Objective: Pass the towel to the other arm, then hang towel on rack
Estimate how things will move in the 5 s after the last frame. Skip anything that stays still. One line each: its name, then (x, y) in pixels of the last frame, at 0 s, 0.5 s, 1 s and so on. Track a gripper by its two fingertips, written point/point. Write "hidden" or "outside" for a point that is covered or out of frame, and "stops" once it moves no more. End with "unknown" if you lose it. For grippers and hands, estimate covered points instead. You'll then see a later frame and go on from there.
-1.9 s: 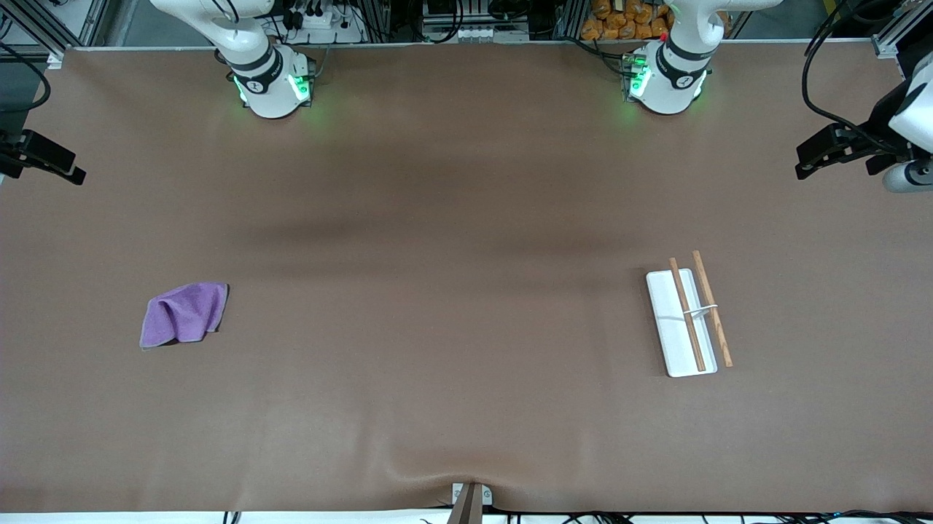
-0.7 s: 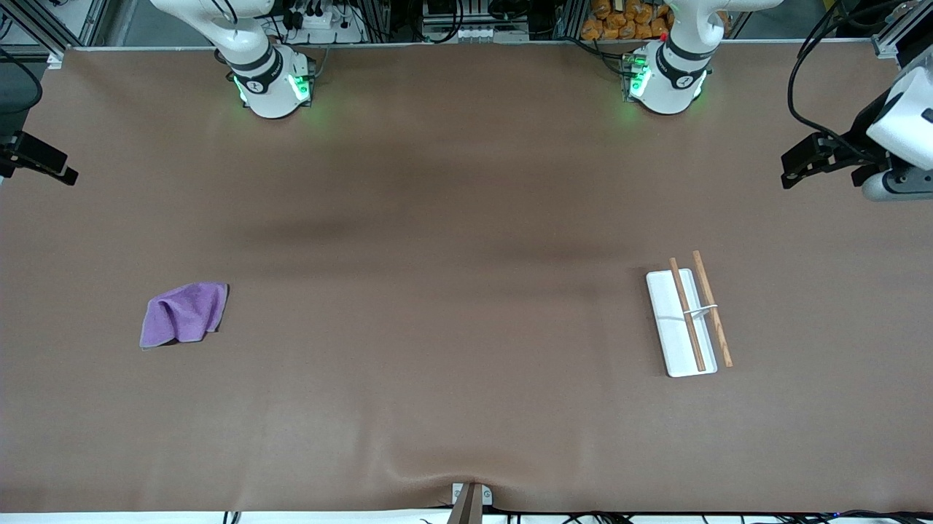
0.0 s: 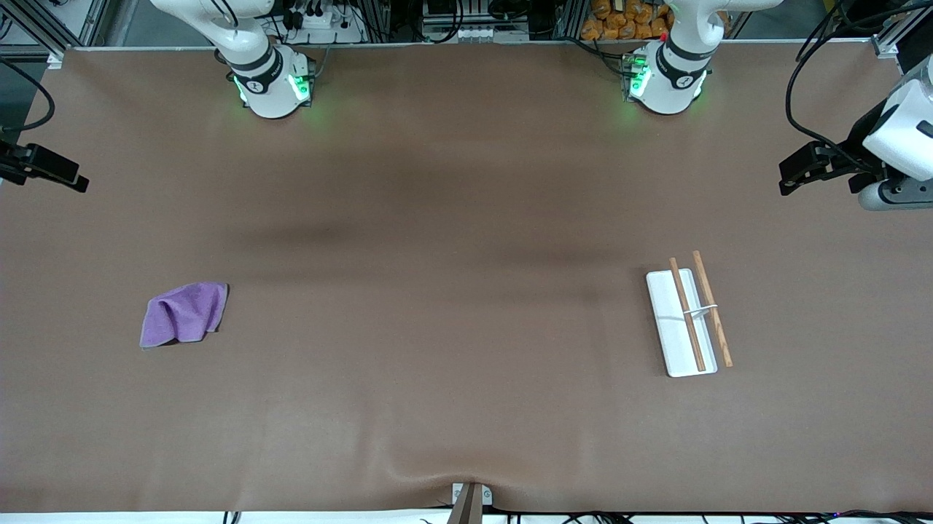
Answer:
robot's left gripper: (784, 191)/(848, 188) (785, 191)/(848, 188) (783, 191)/(846, 188) (783, 192)/(846, 189) (784, 199)/(845, 195) (779, 208)/(840, 205) (773, 215)/(833, 212) (769, 221)/(829, 218) (760, 234)/(818, 232) (751, 237)/(809, 236) (751, 238)/(808, 237)
robot's right gripper: (27, 179)/(84, 186) (26, 192)/(83, 196) (25, 216)/(80, 216) (29, 255)/(81, 254) (63, 308)/(110, 303) (132, 322)/(172, 313) (140, 323)/(179, 315) (139, 324)/(177, 318) (155, 322)/(171, 320) (164, 322)/(165, 322) (137, 331)/(138, 331)

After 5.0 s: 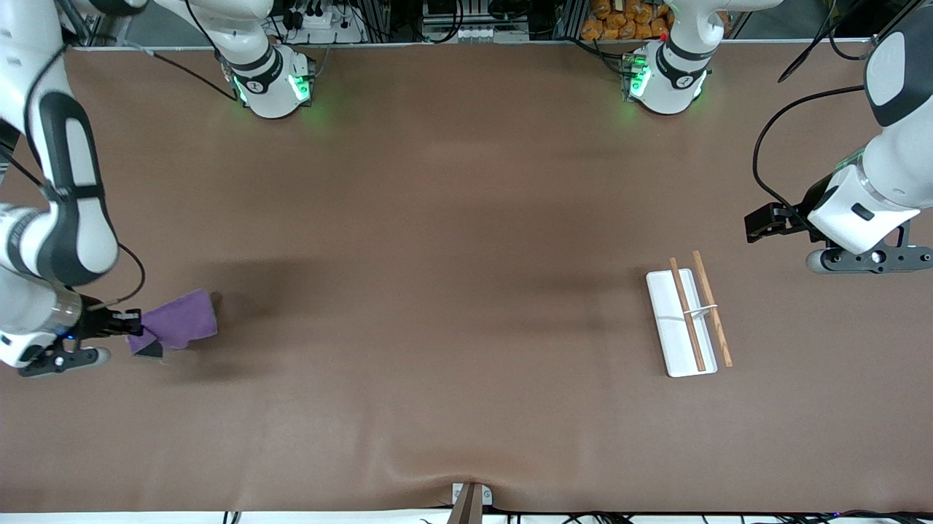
purple towel: (175, 322) (196, 328) (209, 314) (288, 297) (369, 281) (433, 269) (476, 253) (510, 235) stops
robot's left gripper: (751, 238)/(808, 237) (749, 237)/(806, 236) (737, 243)/(792, 243) (676, 292)/(713, 285) (651, 317)/(675, 300) (591, 328)/(611, 302) (555, 319)/(573, 286) (529, 299)/(545, 261) (532, 277)/(549, 240) (548, 263)/(568, 226) (538, 251)/(559, 215)
robot's right gripper: (136, 331)/(137, 330) (153, 334)/(154, 333) (180, 316)/(181, 316) (261, 295)/(262, 294) (358, 271)/(359, 270) (427, 255)/(428, 254) (472, 238)/(474, 238) (515, 218)/(516, 218) (523, 217)/(524, 217) stops

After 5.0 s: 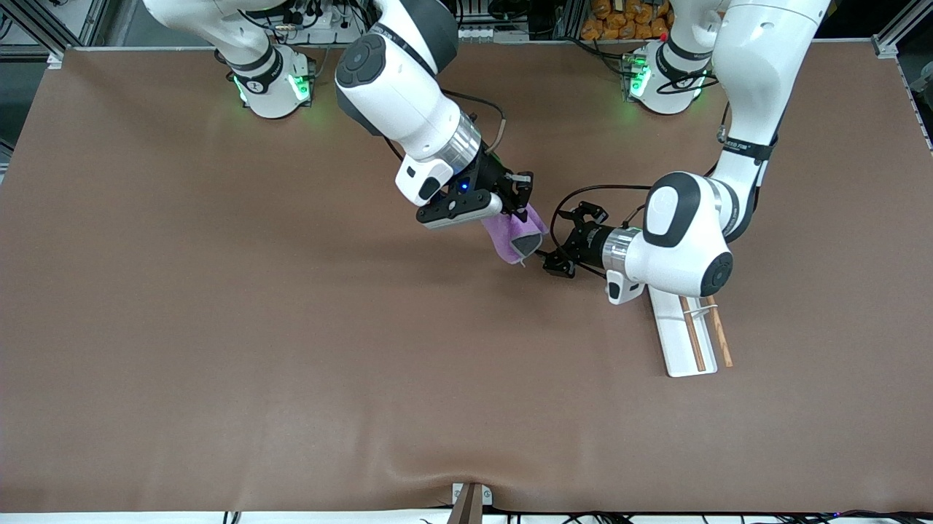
purple towel: (515, 233) (516, 237) (517, 244) (519, 243) (532, 247) (607, 282) (599, 276) (656, 289) (687, 296) stops
robot's left gripper: (538, 251)/(559, 215) (531, 245)/(552, 210) (524, 241)/(542, 209) (520, 234)/(533, 212) (531, 234)/(531, 234) (594, 269)/(595, 268) (634, 273)/(635, 272) (701, 284)/(702, 284) (744, 288)/(745, 288) (764, 290)/(765, 290) (754, 297)/(767, 291)
robot's right gripper: (523, 218)/(524, 218) (526, 223)/(527, 222) (527, 229)/(528, 229) (527, 229)/(529, 229) (527, 230)/(528, 230) (489, 246)/(518, 244) (366, 270)/(411, 265) (271, 275)/(320, 266) (178, 254)/(230, 244) (39, 203)/(99, 198) (12, 158)/(73, 161)

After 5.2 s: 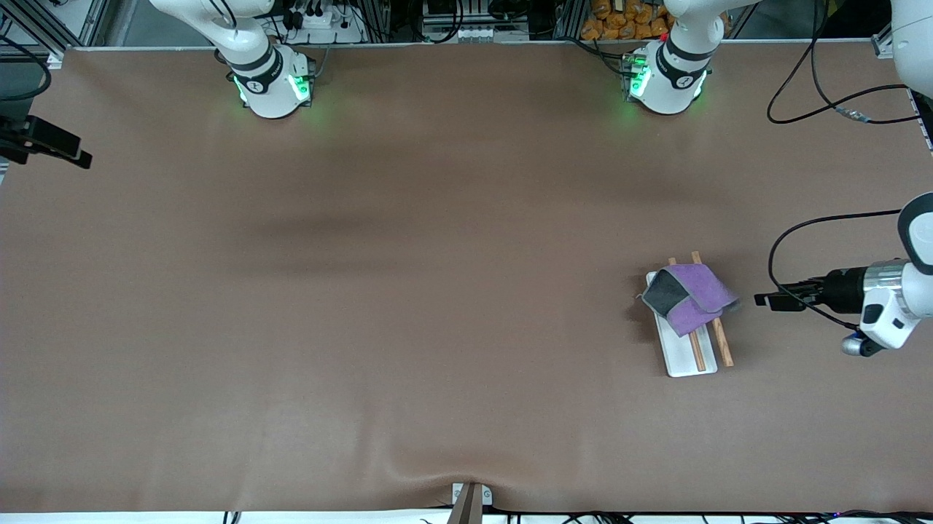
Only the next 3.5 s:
robot's left gripper: (758, 300)/(778, 291) (801, 299)/(839, 289) (833, 269)/(888, 263) (837, 236)/(896, 232) (826, 217)/(886, 212) (785, 200)/(842, 190) (771, 185)/(826, 174) (780, 164)/(839, 156)
robot's right gripper: (29, 158)/(88, 162) (41, 160)/(99, 164) (31, 171)/(91, 174) (24, 177)/(83, 181) (17, 179)/(76, 188) (16, 180)/(78, 191) (20, 183)/(82, 194) (20, 188)/(81, 199)

